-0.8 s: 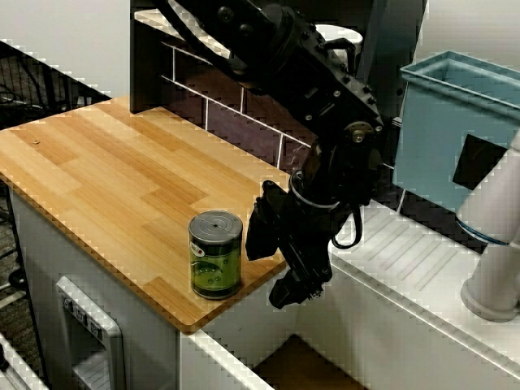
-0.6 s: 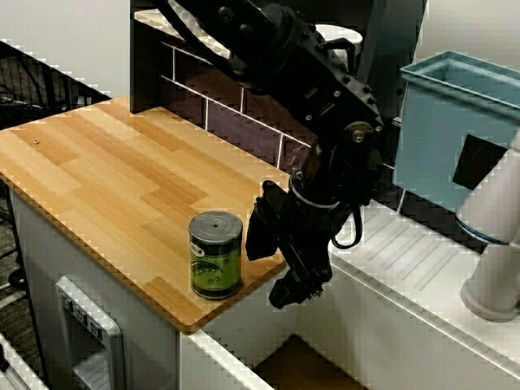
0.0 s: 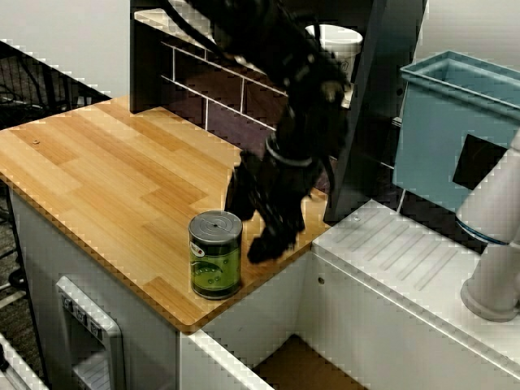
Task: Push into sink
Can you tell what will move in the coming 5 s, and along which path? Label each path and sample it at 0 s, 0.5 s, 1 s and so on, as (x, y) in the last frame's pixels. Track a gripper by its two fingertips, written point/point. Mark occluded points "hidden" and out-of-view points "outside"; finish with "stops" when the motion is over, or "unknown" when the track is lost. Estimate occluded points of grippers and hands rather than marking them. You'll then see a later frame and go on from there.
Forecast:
green tin can: (215, 254) (215, 254) (215, 254) (215, 254) (215, 254) (215, 254) (229, 262) (296, 341) (343, 378) (355, 384) (355, 384)
black gripper: (233, 217)/(254, 258) (202, 172)/(225, 204) (154, 166)/(176, 199) (105, 160)/(127, 193) (57, 154)/(78, 187) (101, 182)/(123, 218) (158, 199)/(180, 236) (238, 224)/(258, 269) (275, 255)/(292, 306) (274, 270)/(288, 322) (271, 271)/(284, 323)

